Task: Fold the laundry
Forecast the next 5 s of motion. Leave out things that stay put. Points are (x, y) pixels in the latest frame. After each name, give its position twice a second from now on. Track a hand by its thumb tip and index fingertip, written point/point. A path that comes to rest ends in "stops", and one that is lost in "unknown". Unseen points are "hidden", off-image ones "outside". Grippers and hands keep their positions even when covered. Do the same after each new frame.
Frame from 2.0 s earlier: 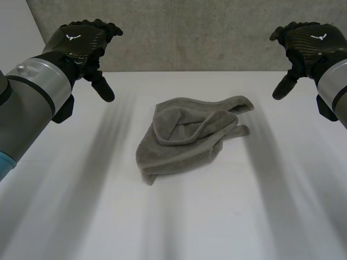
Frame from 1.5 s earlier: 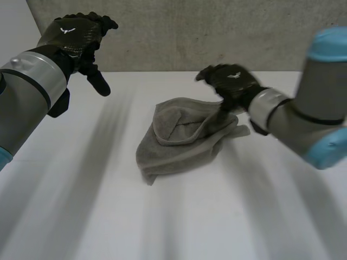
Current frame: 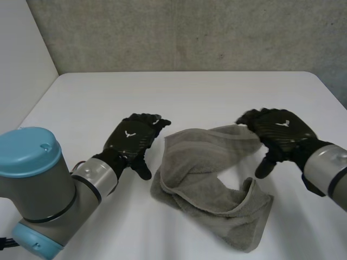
grey towel: (210, 181) (210, 181) (213, 181) (221, 182) (227, 183) (231, 183) (234, 183) (237, 177) (226, 158) (191, 133) (183, 136)
left robot hand: (147, 177)/(169, 122) (152, 186)/(177, 145) (158, 189)/(184, 158) (166, 186)/(192, 155) (173, 186)/(199, 156) (176, 187)/(202, 158) (179, 188)/(204, 160) (184, 172)/(206, 144) (169, 149)/(187, 119) (121, 149)/(134, 116) (108, 158)/(121, 126)
right robot hand: (259, 175)/(237, 122) (259, 197)/(243, 164) (261, 203)/(250, 183) (273, 195)/(264, 175) (284, 193)/(277, 173) (290, 191)/(283, 170) (293, 189)/(286, 168) (294, 170)/(288, 148) (282, 147)/(273, 124) (250, 163)/(233, 137) (250, 160)/(228, 124)

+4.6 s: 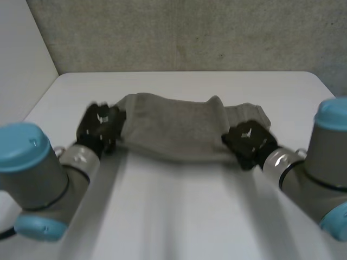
grey towel: (184, 128) (182, 138) (182, 142) (182, 142) (181, 141) (181, 138) (183, 139) (186, 141) (187, 141) (188, 140) (189, 139)
left robot hand: (112, 149)/(124, 116) (107, 160)/(120, 128) (104, 164)/(117, 133) (102, 164)/(115, 132) (101, 166)/(115, 133) (101, 166)/(115, 133) (100, 174)/(116, 139) (98, 184)/(117, 145) (97, 192)/(118, 152) (100, 177)/(117, 139) (101, 170)/(114, 142)
right robot hand: (244, 166)/(224, 139) (251, 158)/(229, 120) (255, 169)/(233, 132) (255, 186)/(237, 156) (257, 172)/(243, 147) (273, 155)/(260, 129) (288, 156)/(274, 131) (302, 163)/(286, 137) (309, 168)/(291, 141) stops

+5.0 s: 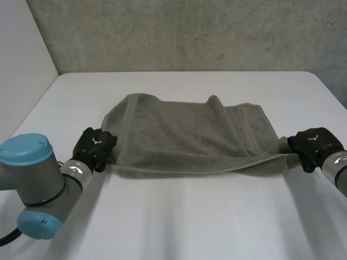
grey towel: (189, 139) (188, 139) (190, 146) (191, 154) (192, 157) (188, 145) (187, 147) (187, 147) (196, 148) (194, 152) (192, 156)
left robot hand: (101, 170)/(114, 142) (95, 176)/(110, 145) (86, 169)/(100, 138) (76, 161)/(91, 132) (74, 148)/(88, 120) (87, 127)/(95, 104) (78, 136)/(85, 97) (85, 165)/(100, 116) (87, 164)/(99, 114) stops
right robot hand: (308, 170)/(290, 143) (307, 171)/(290, 144) (310, 170)/(289, 146) (312, 169)/(289, 149) (307, 155)/(284, 135) (278, 121)/(263, 102) (286, 120)/(270, 84) (296, 182)/(277, 144) (318, 165)/(307, 141) (225, 171)/(211, 148) (166, 178)/(149, 154)

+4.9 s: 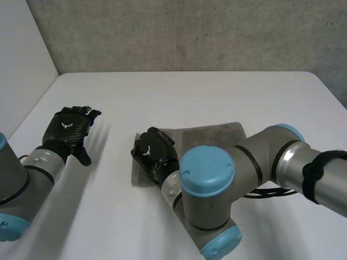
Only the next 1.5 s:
grey towel: (192, 156) (192, 156) (186, 154) (178, 156)
left robot hand: (87, 163)/(100, 113) (90, 165)/(103, 115) (91, 165)/(104, 114) (101, 152)/(115, 98)
right robot hand: (151, 177)/(134, 154) (223, 184)/(207, 155) (210, 173)/(191, 146) (186, 160)/(164, 120)

